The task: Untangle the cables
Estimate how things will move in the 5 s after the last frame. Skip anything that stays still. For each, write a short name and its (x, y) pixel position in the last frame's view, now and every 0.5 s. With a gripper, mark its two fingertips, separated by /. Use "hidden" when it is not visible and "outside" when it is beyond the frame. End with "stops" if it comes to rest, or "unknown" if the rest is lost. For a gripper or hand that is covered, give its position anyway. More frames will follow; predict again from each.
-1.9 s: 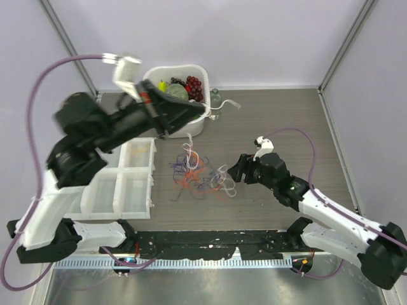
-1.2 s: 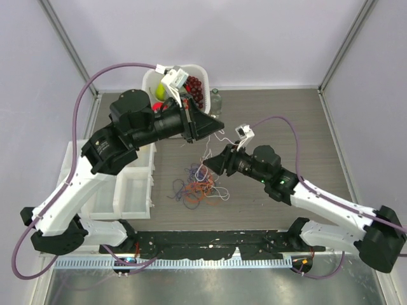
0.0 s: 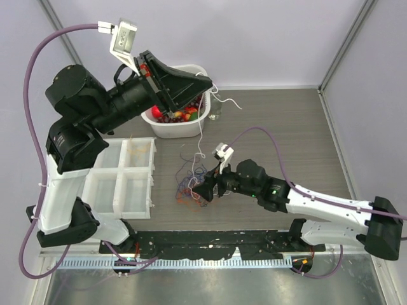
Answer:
long white cable: (205, 132) (195, 135) (191, 136) (196, 139) (209, 145) (222, 139) (227, 138) (219, 157) (226, 169) (227, 174) (225, 176)
short white cable: (213, 189) (209, 190) (207, 190) (210, 188) (220, 184) stops
thin black cable: (193, 179) (192, 179) (191, 178) (192, 178) (199, 180) (208, 184) (214, 186) (223, 191) stops
short purple cable: (196, 191) (196, 192) (196, 192) (198, 190) (208, 192) (221, 197) (225, 197) (235, 204) stops
orange cable: (194, 196) (194, 197) (195, 197) (197, 196) (206, 195) (219, 200) (222, 201) (229, 206) stops
robot's left gripper: (213, 81)/(213, 81) (195, 82)/(196, 83) (191, 84)/(191, 85) (190, 88)/(190, 88) (182, 126)/(182, 126) (182, 123)/(182, 123) (181, 128)/(182, 128) (199, 150)/(199, 151) (224, 163)/(225, 164) stops
robot's right gripper: (193, 188)/(204, 176) (185, 181)/(194, 175) (189, 184)/(199, 174) (191, 179)/(192, 179) (254, 119)/(255, 118) (232, 117)/(232, 117) (232, 126)/(232, 125) (233, 139)/(234, 139) (223, 152)/(223, 152) (220, 151)/(220, 151) (218, 154)/(220, 154)

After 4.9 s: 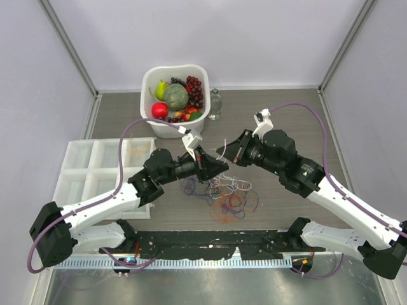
long white cable: (228, 178) (217, 171) (207, 164) (186, 131) (161, 117) (144, 125) (131, 133) (122, 143) (125, 163) (136, 185) (139, 189)
short purple cable: (235, 204) (231, 204) (227, 205) (225, 205) (227, 204) stops
robot's left gripper: (228, 165)/(228, 166) (210, 156)/(211, 156) (203, 141)/(203, 141) (182, 79)/(182, 79) (157, 90)/(158, 90) (132, 102)/(133, 102) (126, 92)/(127, 92) (112, 108)/(112, 108) (117, 134)/(117, 134) (135, 173)/(135, 173) (142, 171)/(144, 170)
robot's right gripper: (218, 151)/(218, 151) (229, 163)/(244, 160) (208, 177)/(220, 167) (227, 174)/(236, 173) (238, 162)/(252, 163) (239, 165)/(252, 166) (237, 167)/(251, 167) stops

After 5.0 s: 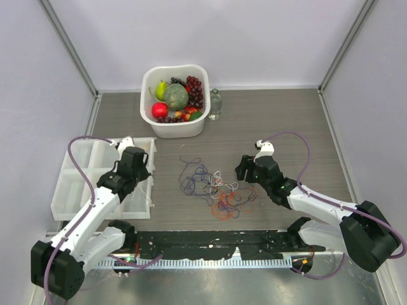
thin black cable: (223, 191) (223, 191) (223, 191) (223, 191) (223, 191) (223, 191) (223, 191) (223, 191) (223, 191) (214, 177) (197, 144)
robot's left gripper: (142, 171)/(144, 170) (134, 178)/(148, 170) (135, 175)/(148, 167) (140, 175)/(140, 175) (137, 190)/(138, 190) (134, 181)/(148, 166) (155, 170)/(167, 163) (195, 170)/(210, 170) (205, 171)/(209, 170) (211, 160)/(211, 160) (212, 144)/(212, 144)
robot's right gripper: (236, 169)/(250, 169) (236, 170)/(249, 169) (236, 170)/(249, 169) (235, 170)/(248, 169) (235, 170)/(248, 170) (235, 170)/(248, 170) (234, 172)/(247, 171) (222, 182)/(233, 178) (221, 185)/(232, 181) (210, 195)/(221, 186) (198, 163)/(208, 158)

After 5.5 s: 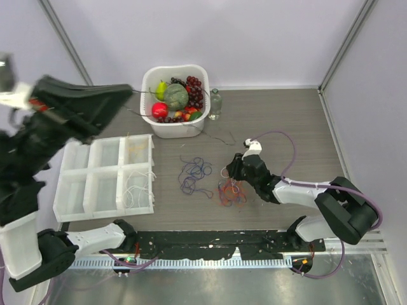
short white cable: (231, 179) (253, 182) (245, 181) (251, 181) (251, 182) (251, 182) (252, 183) stops
thin black cable: (181, 114) (148, 140) (164, 152) (168, 179) (170, 185) (173, 189) (177, 191) (179, 197) (164, 206) stops
long purple cable: (195, 177) (195, 177) (195, 177) (195, 177) (203, 171) (213, 164) (223, 157) (231, 151) stops
robot's left gripper: (140, 85)/(140, 85) (143, 92)/(143, 92) (156, 129)/(156, 129) (170, 149)/(171, 149) (177, 149)/(178, 149) (171, 158)/(171, 158) (183, 169)/(184, 169) (189, 162)/(189, 162) (176, 198)/(185, 198) (163, 194)/(186, 195) (157, 205)/(177, 192)
robot's right gripper: (227, 167)/(232, 167) (242, 165)/(253, 167) (194, 158)/(199, 157) (194, 170)/(197, 170) (225, 166)/(234, 166) (197, 180)/(200, 179) (223, 165)/(226, 165) (237, 168)/(240, 168) (235, 169)/(239, 169) (234, 170)/(237, 170) (233, 173)/(237, 173)

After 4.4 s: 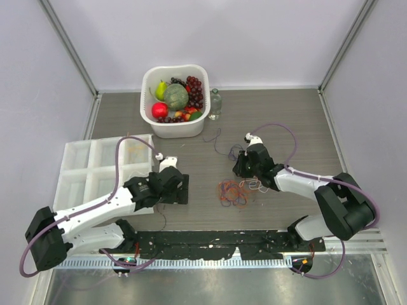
thin black cable: (165, 205) (166, 204) (167, 203) (170, 203) (174, 203) (161, 176) (132, 140) (102, 120) (103, 130) (107, 141) (112, 152)
robot's left gripper: (164, 195)/(187, 196) (159, 204)/(178, 191) (157, 207)/(173, 192) (157, 211)/(171, 197) (165, 202)/(166, 202) (154, 163)/(155, 163) (115, 108)/(116, 107) (86, 95)/(86, 95) (93, 114)/(93, 114) (82, 93)/(82, 92) (100, 142)/(100, 142)

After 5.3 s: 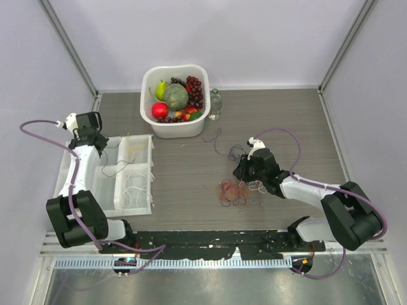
thin black cable: (113, 158) (96, 132) (106, 141) (109, 150) (110, 155) stops
long purple cable: (231, 151) (231, 151) (231, 151) (231, 151) (232, 151) (233, 152) (233, 152) (236, 155) (238, 156) (236, 156) (233, 156)
robot's left gripper: (98, 146)/(98, 146) (67, 110)/(68, 110) (89, 128)/(89, 127) (103, 151)/(103, 151) (106, 160)/(112, 151) (99, 149)/(110, 134) (202, 169)/(215, 173) (217, 173)/(232, 176) (225, 155)/(234, 147) (222, 155)/(222, 155) (228, 149)/(229, 149)
robot's right gripper: (234, 173)/(237, 172) (234, 173)/(237, 173) (234, 173)/(237, 173) (234, 173)/(238, 173) (234, 173)/(238, 173) (234, 173)/(238, 172) (235, 171)/(243, 171) (238, 188)/(246, 189) (244, 180)/(252, 181) (244, 180)/(253, 181) (228, 176)/(242, 173)

